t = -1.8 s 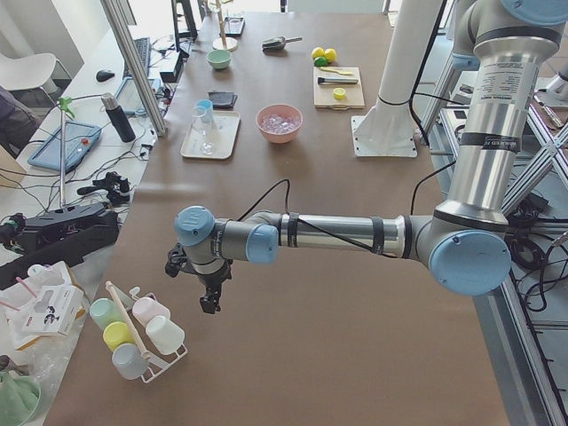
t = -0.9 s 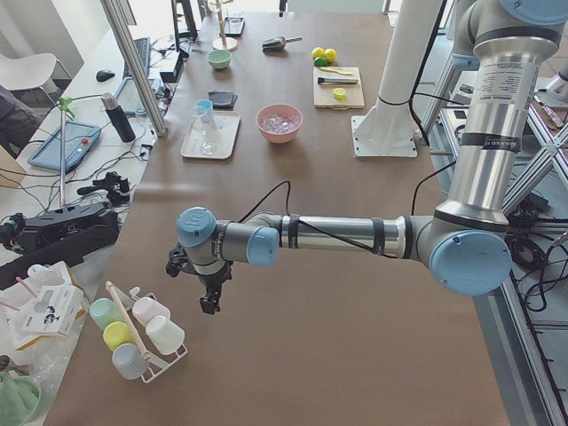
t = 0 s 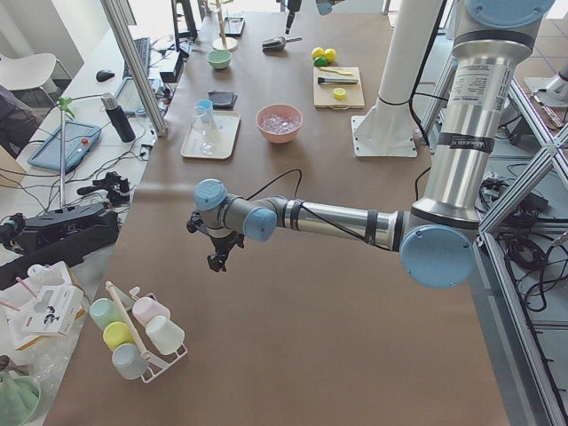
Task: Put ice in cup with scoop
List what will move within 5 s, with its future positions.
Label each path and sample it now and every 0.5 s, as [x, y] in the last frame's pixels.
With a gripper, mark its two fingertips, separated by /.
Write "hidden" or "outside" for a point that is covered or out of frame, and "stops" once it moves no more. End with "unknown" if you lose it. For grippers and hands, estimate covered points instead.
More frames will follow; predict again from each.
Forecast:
metal scoop: [279, 43] [279, 43] [279, 43] [279, 43] [279, 43] [272, 42] [266, 42] [263, 46] [270, 62] [278, 78] [284, 92]
robot's left gripper: [224, 269]/[240, 248] [228, 225]/[250, 212] [244, 190]/[265, 184] [249, 162]/[271, 161] [257, 155]/[277, 155] [259, 152]/[279, 151] [262, 152]/[282, 151] [265, 150]/[285, 149] [270, 146]/[290, 145] stops
robot's right gripper: [287, 38]/[289, 32] [293, 45]/[294, 39] [296, 49]/[296, 44] [297, 50]/[297, 47] [298, 48]/[298, 47] [292, 41]/[291, 39] [284, 37]/[281, 35] [277, 37]/[273, 36] [278, 48]/[274, 47] [286, 64]/[282, 63] [293, 73]/[288, 72]

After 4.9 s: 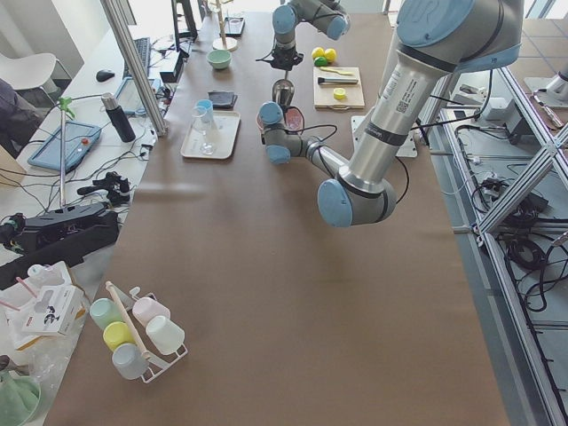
metal scoop: [283, 90] [285, 98] [286, 106] [285, 110] [282, 111] [280, 111] [278, 109] [278, 105] [263, 92] [249, 80] [233, 79]
robot's left gripper: [271, 146]/[291, 144] [271, 145]/[291, 144] [271, 145]/[291, 144] [271, 145]/[291, 144] [271, 145]/[291, 144] [271, 145]/[291, 144] [271, 145]/[291, 144] [271, 145]/[291, 144] [271, 146]/[291, 145] [270, 148]/[290, 146] [260, 157]/[280, 155]
robot's right gripper: [292, 70]/[287, 69] [295, 79]/[291, 79] [294, 84]/[289, 84] [291, 90]/[287, 90] [289, 96]/[285, 95] [287, 100]/[283, 99] [289, 101]/[285, 100] [287, 100]/[283, 99] [282, 90]/[278, 89] [268, 76]/[265, 75] [248, 68]/[246, 67]

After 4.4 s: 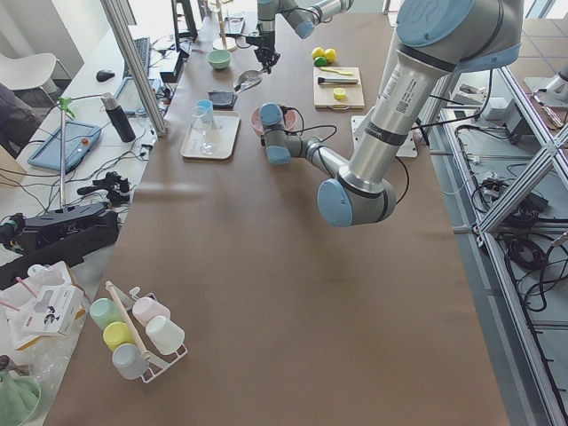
metal scoop: [250, 80] [235, 79] [220, 78] [215, 80] [217, 80] [216, 80] [215, 79] [215, 75] [230, 63] [249, 48] [268, 33]
robot's left gripper: [271, 147]/[290, 146] [261, 156]/[281, 154] [239, 169]/[260, 165] [207, 193]/[230, 189] [185, 245]/[210, 235] [197, 289]/[215, 264] [228, 321]/[237, 288] [232, 322]/[239, 288] [240, 318]/[246, 285] [246, 329]/[252, 295] [245, 328]/[251, 295]
robot's right gripper: [270, 77]/[267, 76] [250, 69]/[248, 67] [238, 69]/[236, 68] [236, 69]/[233, 68] [238, 67]/[235, 65] [237, 64]/[234, 63] [235, 63]/[232, 62] [235, 62]/[232, 60] [248, 45]/[245, 43] [275, 35]/[274, 33] [291, 39]/[291, 37]

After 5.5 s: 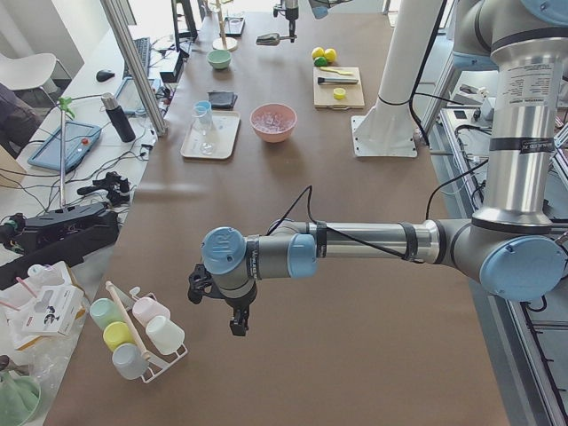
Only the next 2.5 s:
robot's right gripper: [293, 47]/[293, 45] [294, 49]/[294, 46] [294, 47]/[294, 40] [293, 28]/[294, 21] [296, 19]/[298, 12] [296, 18]/[298, 11]

